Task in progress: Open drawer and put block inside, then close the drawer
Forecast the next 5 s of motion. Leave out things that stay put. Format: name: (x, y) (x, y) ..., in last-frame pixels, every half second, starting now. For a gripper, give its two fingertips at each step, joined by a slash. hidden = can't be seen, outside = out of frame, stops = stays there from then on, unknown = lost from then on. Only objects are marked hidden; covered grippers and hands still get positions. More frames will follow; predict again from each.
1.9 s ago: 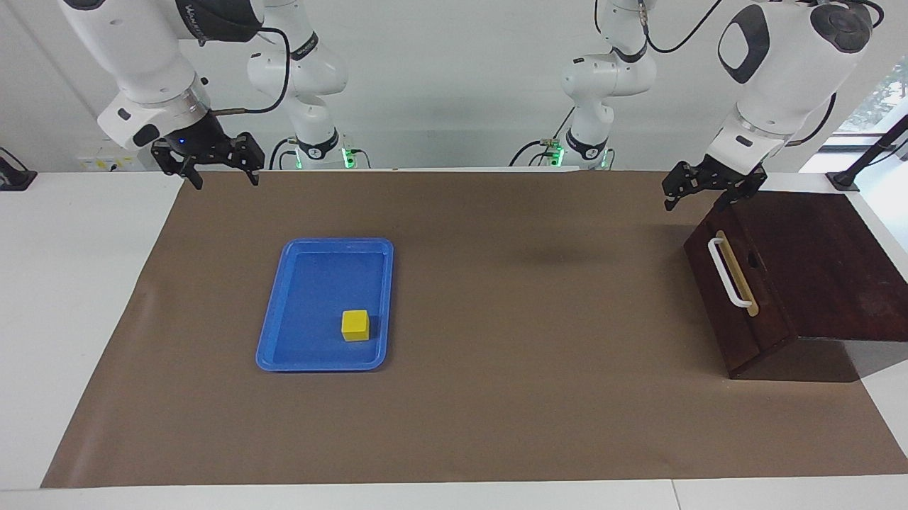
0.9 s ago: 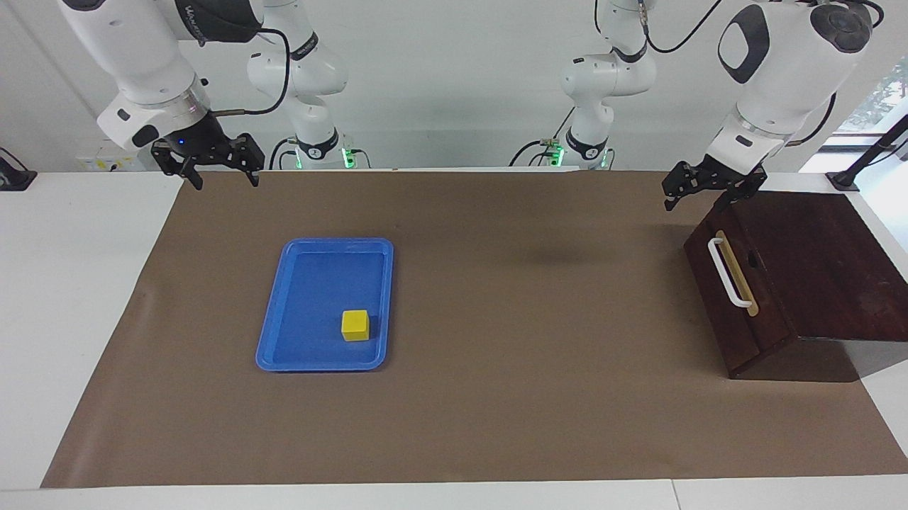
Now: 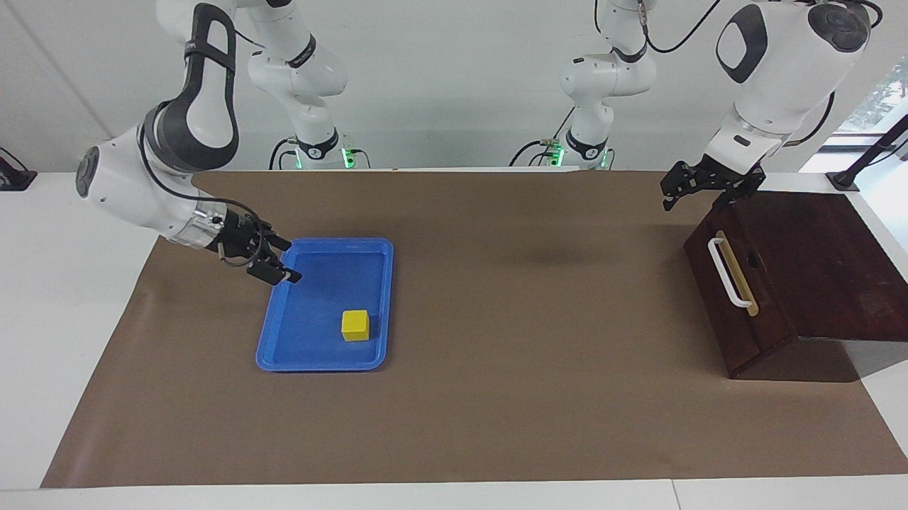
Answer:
yellow block: (355, 326) (355, 326) (355, 326) (355, 326) (355, 326) (355, 326) (355, 326) (355, 326) (355, 327) (360, 314) (394, 277)
wooden drawer with white handle: (779, 278) (779, 278) (779, 278) (779, 278) (779, 278) (778, 278) (764, 278) (737, 278) (724, 278) stops
robot's left gripper: (669, 207)/(715, 209) (688, 229)/(740, 227) (689, 283)/(739, 278) (689, 292)/(737, 286) (686, 292)/(732, 284) (685, 291)/(730, 282) (671, 291)/(716, 285) (635, 290)/(680, 287) (624, 289)/(668, 288) (628, 274)/(676, 273) (610, 267)/(651, 252)
robot's right gripper: (289, 249)/(299, 278) (316, 274)/(320, 307) (335, 294)/(336, 329) (346, 299)/(348, 334) (341, 305)/(343, 340) (342, 308)/(344, 343) (347, 308)/(348, 343) (348, 308)/(349, 343) (351, 316)/(352, 337) (354, 309)/(356, 330) (379, 262)/(382, 284)

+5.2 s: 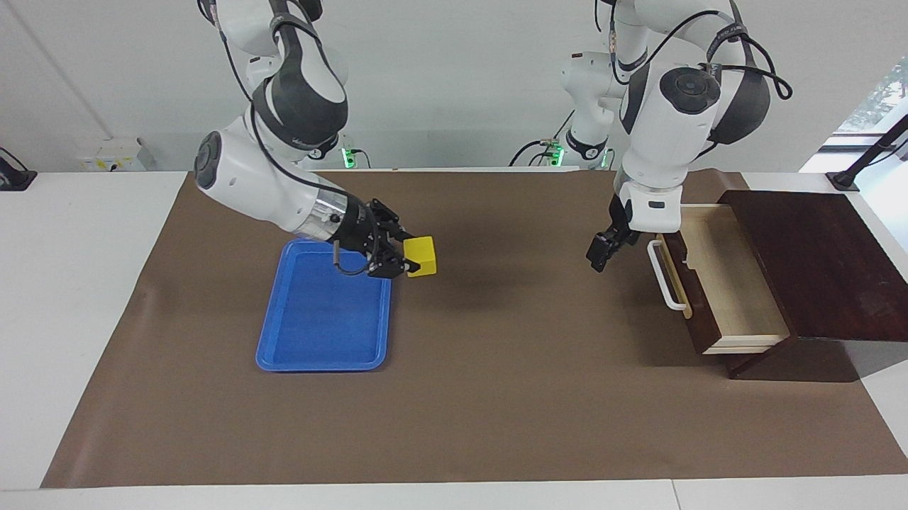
yellow block: (420, 256) (486, 243) (514, 231) (528, 225) (528, 225) (527, 225) (525, 226) (540, 229) (655, 250) (730, 257) (737, 275)
robot's left gripper: (599, 268)/(630, 244) (591, 269)/(594, 233) (580, 262)/(568, 225) (553, 245)/(539, 209) (546, 243)/(533, 209) (542, 239)/(534, 218) (542, 239)/(534, 218) (554, 243)/(547, 222) (670, 265)/(660, 242) (762, 267)/(752, 244) (755, 290)/(746, 267)
robot's right gripper: (412, 244)/(415, 268) (483, 228)/(487, 251) (507, 218)/(511, 240) (521, 212)/(526, 233) (521, 212)/(526, 233) (520, 213)/(524, 234) (517, 211)/(522, 238) (487, 224)/(486, 264) (373, 250)/(375, 290) (323, 243)/(347, 269) (260, 228)/(302, 236)

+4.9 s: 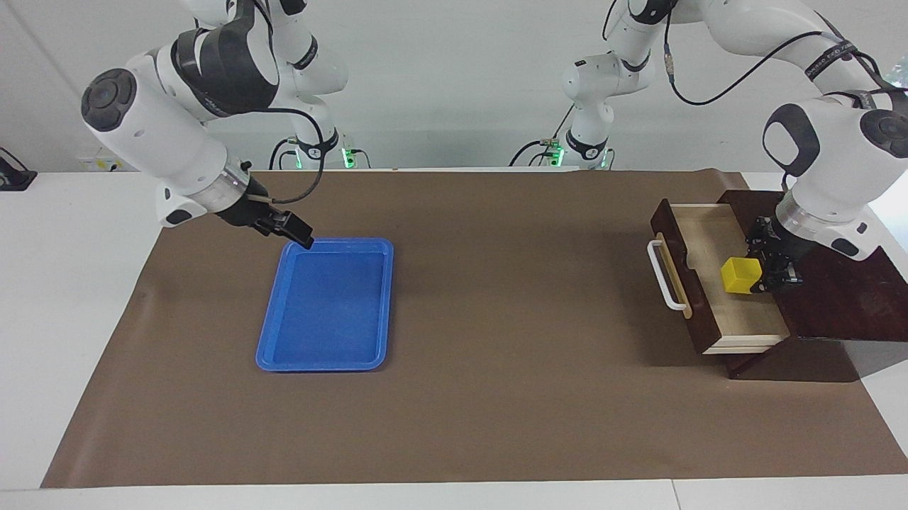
yellow block: (741, 275) (726, 276) (716, 272) (707, 267) stops
robot's left gripper: (757, 288)/(748, 266) (740, 290)/(733, 268) (727, 287)/(720, 265) (718, 283)/(712, 261) (716, 282)/(709, 260) (712, 281)/(706, 260) (720, 283)/(708, 247) (743, 254)/(730, 219) (703, 244)/(707, 212) (668, 267)/(660, 232) (680, 289)/(670, 254)
robot's right gripper: (273, 233)/(310, 246) (211, 210)/(260, 208) (198, 173)/(249, 171) (202, 186)/(253, 184) (198, 188)/(249, 186) (192, 185)/(243, 185) stops

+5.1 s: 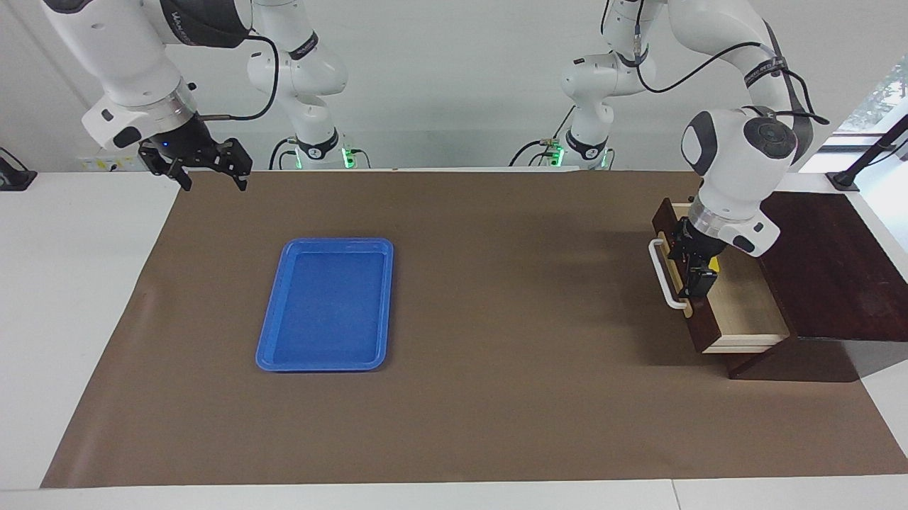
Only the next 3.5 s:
wooden drawer with white handle: (724, 278) (757, 278) (779, 278) stops
robot's left gripper: (685, 295)/(674, 260) (722, 296)/(710, 261) (749, 294)/(736, 260) (749, 293)/(738, 260) (732, 275)/(740, 244) (701, 242)/(738, 230) (670, 239)/(711, 232) (669, 221)/(714, 220)

